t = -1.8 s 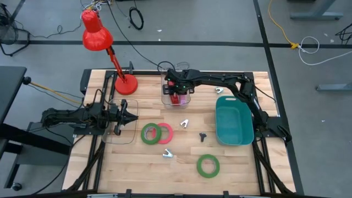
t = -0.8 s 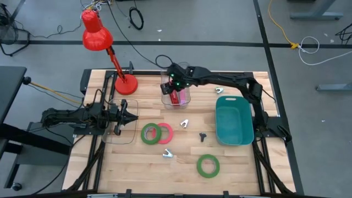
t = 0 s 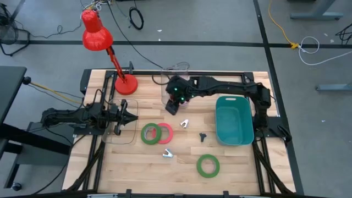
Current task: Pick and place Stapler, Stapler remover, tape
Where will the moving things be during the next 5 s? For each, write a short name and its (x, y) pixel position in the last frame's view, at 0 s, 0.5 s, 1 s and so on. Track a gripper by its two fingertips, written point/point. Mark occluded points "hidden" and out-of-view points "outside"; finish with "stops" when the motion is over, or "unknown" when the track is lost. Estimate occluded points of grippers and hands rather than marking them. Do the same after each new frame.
robot's right gripper: (167, 106)/(171, 99) (183, 119)/(185, 111) (195, 136)/(195, 128) (207, 147)/(204, 138) (207, 141)/(202, 132) (209, 142)/(207, 133) (208, 139)/(208, 130) (205, 139)/(206, 131) (206, 140)/(207, 133) (205, 139)/(205, 135) (205, 137)/(205, 137)

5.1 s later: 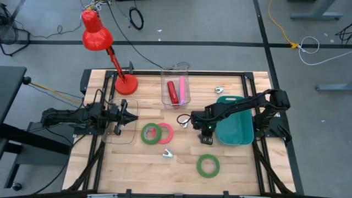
black staple remover: (201, 137) (201, 135) (199, 133) (197, 132) (199, 124) (209, 118) (223, 115) hidden hidden (235, 122) hidden
robot's right gripper: (205, 137)/(205, 137) (205, 137)/(205, 137) (204, 136)/(204, 136) (200, 134)/(200, 134) (204, 126)/(204, 126) (213, 120)/(213, 120) (227, 118)/(227, 118) (235, 119)/(235, 119) (239, 123)/(239, 122) (238, 123)/(239, 119) (227, 117)/(228, 112)

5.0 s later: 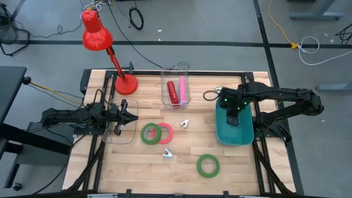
robot's right gripper: (227, 117)/(228, 112) (207, 114)/(207, 109) (202, 116)/(202, 110) (200, 119)/(200, 113) (198, 118)/(197, 112) (195, 124)/(193, 118) (195, 127)/(192, 122) (193, 123)/(190, 118) (192, 127)/(188, 122) (188, 128)/(185, 124) (189, 128)/(186, 124)

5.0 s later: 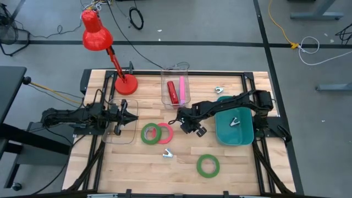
robot's right gripper: (189, 128)/(186, 124) (188, 126)/(186, 125) (187, 126)/(186, 125) (187, 125)/(186, 125) (190, 121)/(190, 121) (198, 111)/(198, 111) (216, 110)/(216, 110) (227, 115)/(227, 115) (227, 115)/(227, 115) (225, 116)/(224, 110) (217, 111)/(216, 104)

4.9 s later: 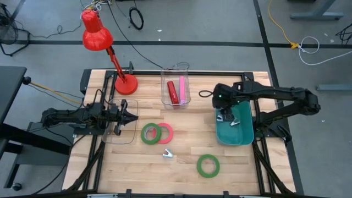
robot's right gripper: (219, 112)/(218, 104) (205, 114)/(204, 106) (199, 120)/(199, 112) (196, 132)/(195, 125) (202, 147)/(197, 140) (197, 157)/(191, 147) (175, 153)/(173, 143) (169, 155)/(169, 147) (168, 149)/(170, 142) (168, 151)/(170, 144) (168, 152)/(170, 145)

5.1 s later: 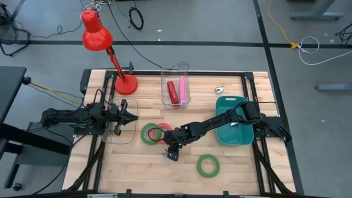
light blue staple remover: (168, 154) (169, 154) (170, 152) (175, 143) (188, 133) hidden hidden hidden hidden (221, 111) (221, 111)
robot's right gripper: (168, 152)/(170, 146) (168, 150)/(168, 148) (168, 150)/(168, 149) (172, 137)/(172, 137) (192, 126)/(192, 126) (215, 114)/(215, 114) (223, 108)/(223, 108) (231, 105)/(231, 105) (230, 109)/(233, 106) (222, 93)/(224, 88) (219, 81)/(223, 77)

